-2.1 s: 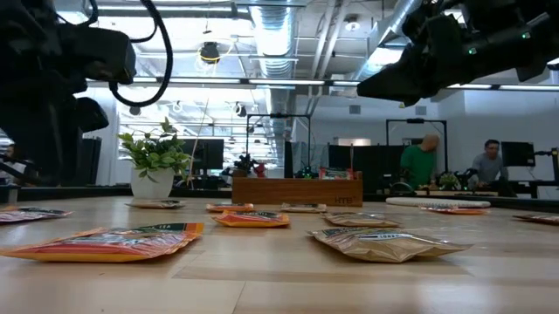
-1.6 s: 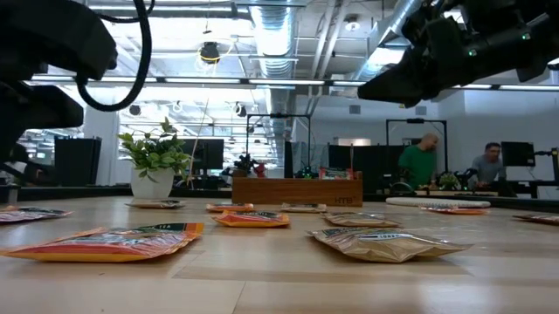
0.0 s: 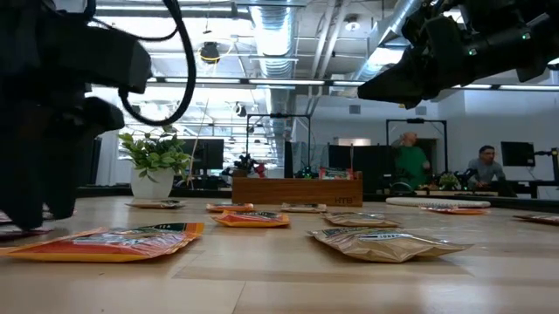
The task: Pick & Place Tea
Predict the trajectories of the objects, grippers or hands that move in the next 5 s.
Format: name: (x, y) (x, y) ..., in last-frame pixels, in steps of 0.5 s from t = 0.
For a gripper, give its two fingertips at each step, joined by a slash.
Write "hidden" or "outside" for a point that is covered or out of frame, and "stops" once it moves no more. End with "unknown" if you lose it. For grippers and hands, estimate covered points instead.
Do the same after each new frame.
red tea packet: (10, 234) (12, 232) (17, 235) (27, 234) (30, 229) (30, 229) (38, 230) (40, 231) (44, 230) (114, 164) (191, 145)
robot's left gripper: (65, 216)/(35, 225) (66, 201)/(34, 208) (64, 231)/(30, 244) (87, 224)/(64, 235) (91, 199)/(73, 205) (87, 207)/(67, 213) (81, 225)/(61, 231) (78, 228)/(70, 230) (83, 225)/(83, 225) (144, 123)/(144, 123) (249, 81)/(249, 81)
robot's right gripper: (357, 92)/(357, 95) (357, 92)/(357, 95) (357, 92)/(357, 95) (357, 91)/(357, 95) (357, 91)/(357, 95) (357, 91)/(357, 94) (357, 92)/(357, 95) (357, 92)/(357, 95) (357, 92)/(357, 95) (357, 82)/(356, 87) (351, 46)/(347, 56)

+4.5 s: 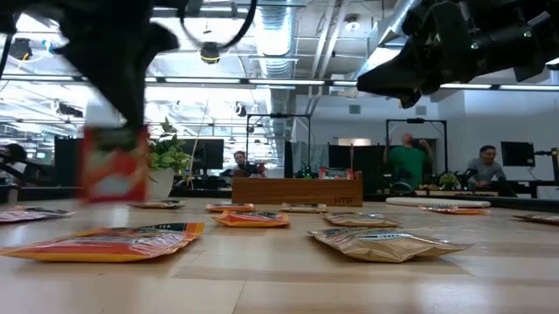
red tea packet: (114, 164) (191, 145) (269, 126) (298, 120) (306, 119) (311, 117) (313, 121) (316, 128) (319, 134) (327, 139) (335, 144)
robot's left gripper: (144, 123)/(144, 123) (249, 81)/(249, 81) (304, 86)/(304, 86) (302, 94)/(302, 94) (313, 87)/(313, 87) (314, 87)/(314, 87) (311, 89)/(311, 90) (256, 113)/(254, 116) (194, 137)/(194, 141) (178, 109)/(178, 110) (164, 93)/(163, 91)
robot's right gripper: (357, 82)/(356, 87) (351, 46)/(347, 56) (327, 90)/(325, 97) (312, 96)/(312, 103) (311, 94)/(311, 100) (311, 97)/(311, 97) (312, 99)/(312, 100) (313, 108)/(313, 108) (323, 123)/(323, 123) (341, 132)/(341, 132) (340, 131)/(340, 131)

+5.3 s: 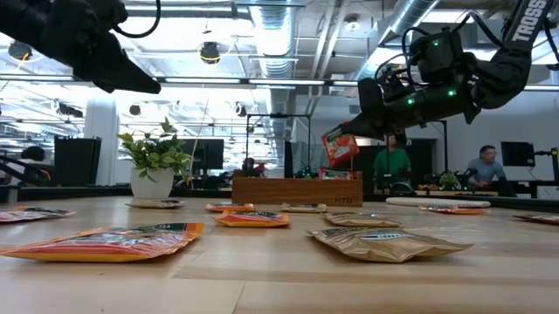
red tea packet: (340, 147) (335, 146) (328, 154) (337, 170) (338, 173) (337, 173) (335, 175) stops
robot's right gripper: (341, 131)/(341, 131) (335, 131)/(335, 131) (325, 132)/(325, 132) (340, 158)/(340, 158) (341, 158)/(341, 158) (341, 161)/(341, 161) (340, 157)/(344, 160) (328, 158)/(328, 158) (321, 152)/(321, 152) (326, 159)/(326, 159) (328, 166)/(328, 166)

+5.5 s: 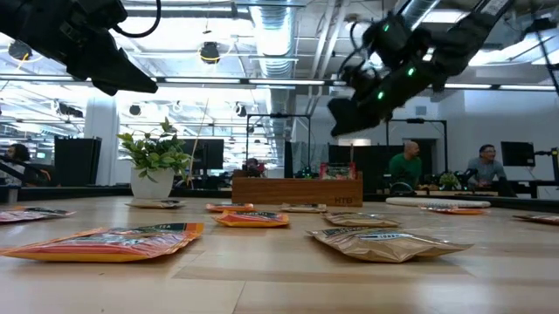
orange tea packet: (454, 210) (454, 210) (454, 210) (454, 209) (454, 209) (433, 190) (407, 168) (373, 137) (314, 123) (294, 148) (297, 161)
robot's left gripper: (158, 86)/(155, 83) (156, 85)/(153, 82) (153, 85)/(150, 81) (152, 85)/(149, 81) (152, 86)/(148, 82) (152, 86)/(148, 82) (152, 86)/(149, 82) (151, 86)/(149, 81) (153, 89)/(150, 85) (150, 121)/(147, 118) (153, 128)/(150, 125)
robot's right gripper: (331, 134)/(331, 134) (412, 145)/(412, 144) (434, 168)/(435, 167) (447, 204)/(447, 200) (450, 214)/(450, 211) (441, 204)/(441, 204) (435, 179)/(435, 179) (383, 115)/(383, 115) (323, 102)/(323, 102) (299, 139)/(299, 139) (305, 147)/(305, 147)

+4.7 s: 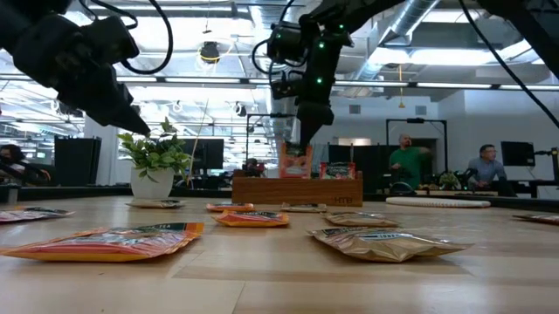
orange tea packet: (295, 160) (298, 162) (298, 163) (297, 163) (297, 168) (298, 181) stops
robot's left gripper: (149, 129)/(147, 127) (154, 126)/(151, 124) (154, 126)/(151, 124) (154, 126)/(151, 124) (152, 127)/(149, 124) (152, 127)/(149, 124) (183, 114)/(182, 111) (233, 151)/(234, 151) (239, 177)/(241, 177) (228, 203)/(230, 203) (243, 195)/(244, 195)
robot's right gripper: (302, 146)/(302, 146) (305, 147)/(305, 147) (303, 149)/(303, 149) (303, 149)/(303, 149) (302, 149)/(302, 149) (303, 148)/(302, 146) (324, 108)/(322, 108) (361, 65)/(357, 69) (406, 82)/(399, 88) stops

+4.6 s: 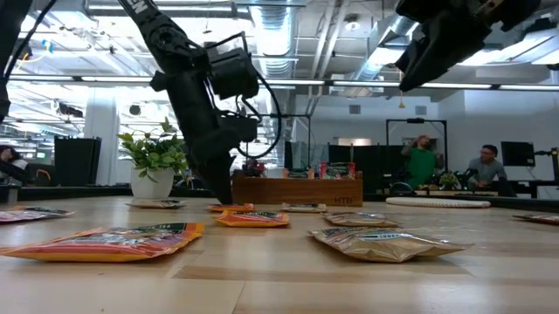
orange tea packet: (231, 208) (230, 208) (230, 208) (230, 207) (231, 207) (231, 206) (233, 203) (252, 165) (270, 129) (281, 110) (281, 105)
robot's left gripper: (228, 206)/(229, 207) (242, 193)/(243, 193) (234, 195)/(235, 195) (234, 195)/(235, 195) (226, 216)/(227, 218) (227, 215)/(227, 215) (228, 211)/(228, 211) (245, 155)/(245, 155) (278, 113)/(278, 113) (275, 99)/(275, 99) (276, 94)/(276, 94)
robot's right gripper: (410, 84)/(402, 90) (409, 83)/(401, 89) (408, 83)/(401, 89) (408, 82)/(401, 89) (405, 79)/(398, 86) (405, 79)/(398, 85) (404, 78)/(397, 85) (378, 71)/(374, 76) (339, 98)/(337, 102) (296, 94)/(296, 101) (286, 76)/(287, 85)

